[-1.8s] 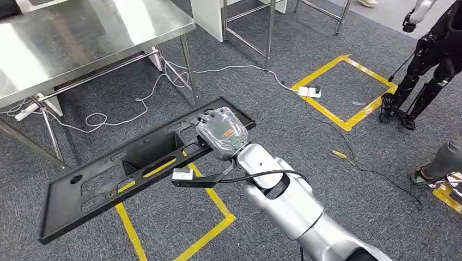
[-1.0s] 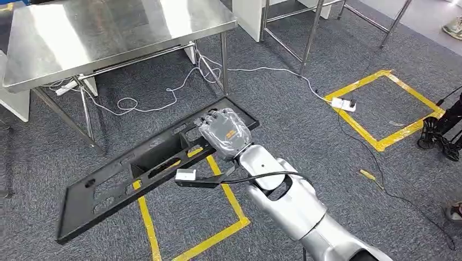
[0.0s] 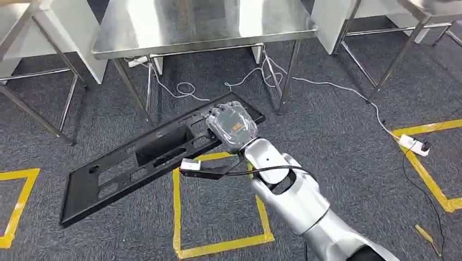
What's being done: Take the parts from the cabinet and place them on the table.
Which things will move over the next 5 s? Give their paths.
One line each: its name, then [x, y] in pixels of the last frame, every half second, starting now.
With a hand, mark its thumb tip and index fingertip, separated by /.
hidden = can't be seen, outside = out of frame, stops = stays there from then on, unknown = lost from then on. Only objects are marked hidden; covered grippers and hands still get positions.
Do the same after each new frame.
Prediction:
black plastic panel: [163, 148] [172, 135] [183, 129] [188, 122] [197, 125] [197, 123] [201, 124] [199, 124] [214, 113] [229, 102] [244, 96]
silver robot hand: [212, 125]/[204, 114] [219, 118]/[212, 106] [228, 115]/[221, 103] [233, 112]/[227, 100] [239, 115]/[233, 103] [240, 114]/[235, 102] [244, 117]/[238, 104] [242, 115]/[236, 103] [258, 110]/[254, 97] [272, 99]/[270, 86] [286, 96]/[285, 83]

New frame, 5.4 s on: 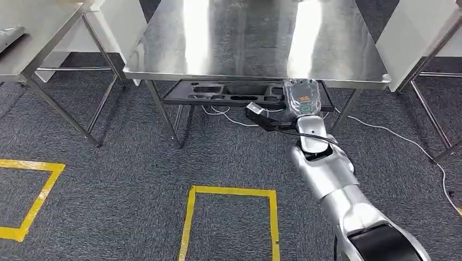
black plastic panel: [245, 92] [280, 87] [295, 90] [307, 88] [309, 89] [308, 92] [307, 95] [316, 95] [318, 94] [321, 94] [321, 98]
silver robot hand: [288, 96]/[287, 83] [320, 99]/[321, 85] [332, 101]/[333, 86] [344, 99]/[346, 84] [346, 99]/[347, 84] [344, 102]/[346, 87] [343, 104]/[345, 90] [352, 102]/[354, 88] [354, 102]/[356, 88] [356, 104]/[358, 90] [354, 107]/[356, 94]

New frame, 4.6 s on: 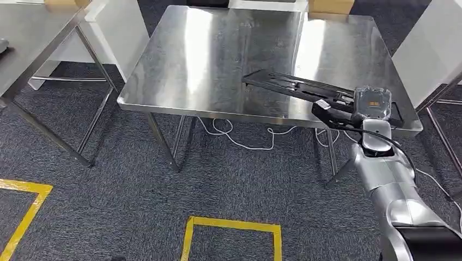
black plastic panel: [322, 94] [320, 99] [324, 97] [323, 105] [326, 106] [323, 104] [327, 103] [328, 102] [308, 96] [297, 103] [293, 107]
silver robot hand: [357, 104]/[359, 90] [354, 108]/[355, 94] [357, 106]/[358, 92] [355, 112]/[357, 99] [357, 111]/[358, 98] [355, 109]/[356, 96] [357, 107]/[359, 94] [359, 106]/[359, 93] [344, 100]/[343, 87] [337, 101]/[332, 81] [338, 108]/[332, 79]

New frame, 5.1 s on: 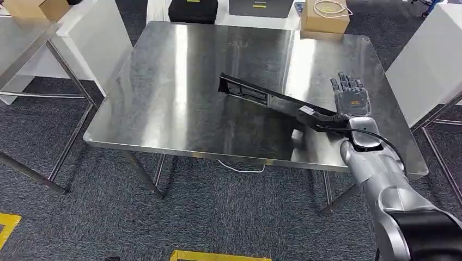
black plastic panel: [292, 107] [303, 108] [321, 115] [321, 117] stops
silver robot hand: [338, 110]/[333, 79] [347, 123]/[349, 98] [371, 138]/[376, 123] [390, 147]/[397, 134] [404, 146]/[414, 131] outside outside outside outside outside outside

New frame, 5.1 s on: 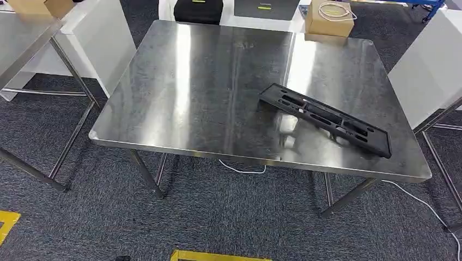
black plastic panel: [324, 118] [325, 119] [327, 119] [323, 113] [305, 106] [303, 97] stops
human hand on the left: outside outside outside outside outside outside outside [79, 35]/[83, 40] [68, 43]/[73, 48] [62, 48]/[67, 54] [61, 51]/[66, 57]
human hand on the right: outside outside outside outside outside outside outside [113, 9]/[118, 14] [90, 23]/[96, 29] [84, 28]/[91, 35] [130, 38]/[139, 43]

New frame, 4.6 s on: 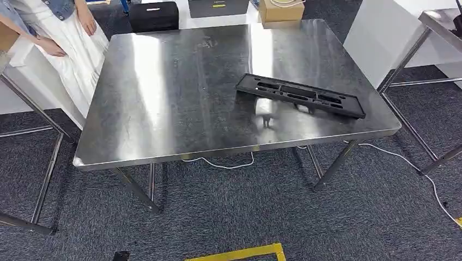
black plastic panel: [300, 96] [302, 95] [297, 93] [291, 90] [290, 84] [275, 67] [259, 51] [204, 41] [121, 35] [44, 31] hidden
human hand on the left: [61, 49]/[66, 55] [61, 51]/[65, 57] [57, 53]/[61, 59] [53, 51]/[56, 57] [58, 47]/[61, 53] [64, 48]/[67, 54] [69, 50]/[73, 56] [62, 52]/[66, 58] [45, 55]/[51, 61] [36, 46]/[40, 51] outside
human hand on the right: [84, 29]/[90, 35] [141, 41]/[151, 44] [187, 57]/[200, 57] [215, 77]/[227, 76] [226, 75]/[235, 76] [217, 47]/[227, 47] [209, 19]/[218, 19] outside outside outside outside

